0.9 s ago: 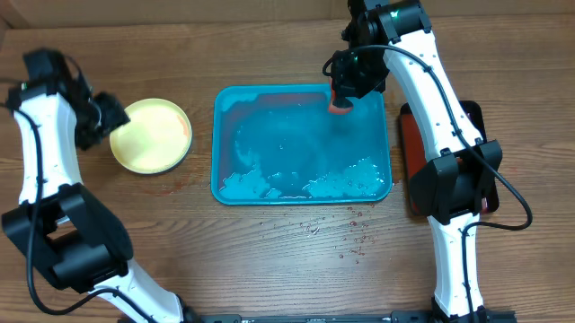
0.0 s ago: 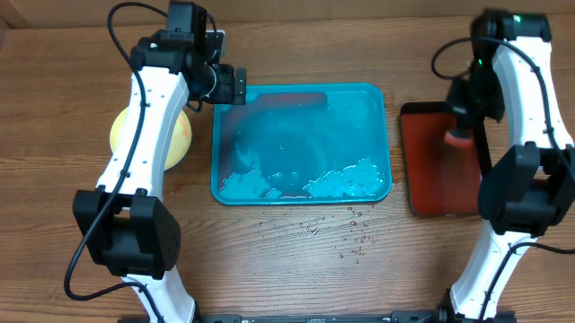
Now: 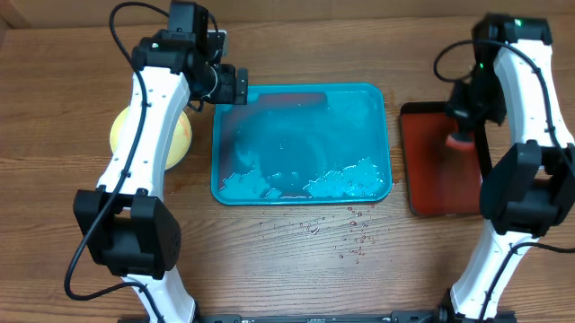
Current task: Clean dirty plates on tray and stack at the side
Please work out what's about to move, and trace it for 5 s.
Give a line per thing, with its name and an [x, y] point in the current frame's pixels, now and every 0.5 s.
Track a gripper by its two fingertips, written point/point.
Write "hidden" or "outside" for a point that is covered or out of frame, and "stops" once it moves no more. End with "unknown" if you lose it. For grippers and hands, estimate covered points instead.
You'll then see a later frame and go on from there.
red and dark grey sponge: [461, 140] [453, 145] [445, 150] stops
robot's right gripper: [461, 134]/[461, 134] [444, 148]/[453, 151] [456, 73]/[510, 89] [485, 74]/[551, 89] [491, 25]/[558, 34] [439, 82]/[500, 75] [415, 162]/[466, 154] [408, 181]/[455, 175] stops

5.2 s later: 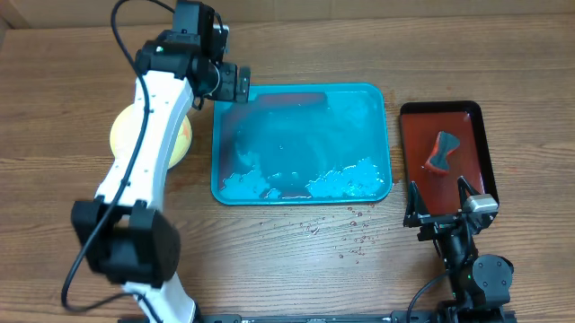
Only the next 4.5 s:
robot's left gripper: [199, 84]/[243, 87] [169, 102]/[220, 108] [166, 173]/[214, 177] [166, 188]/[214, 190] stops

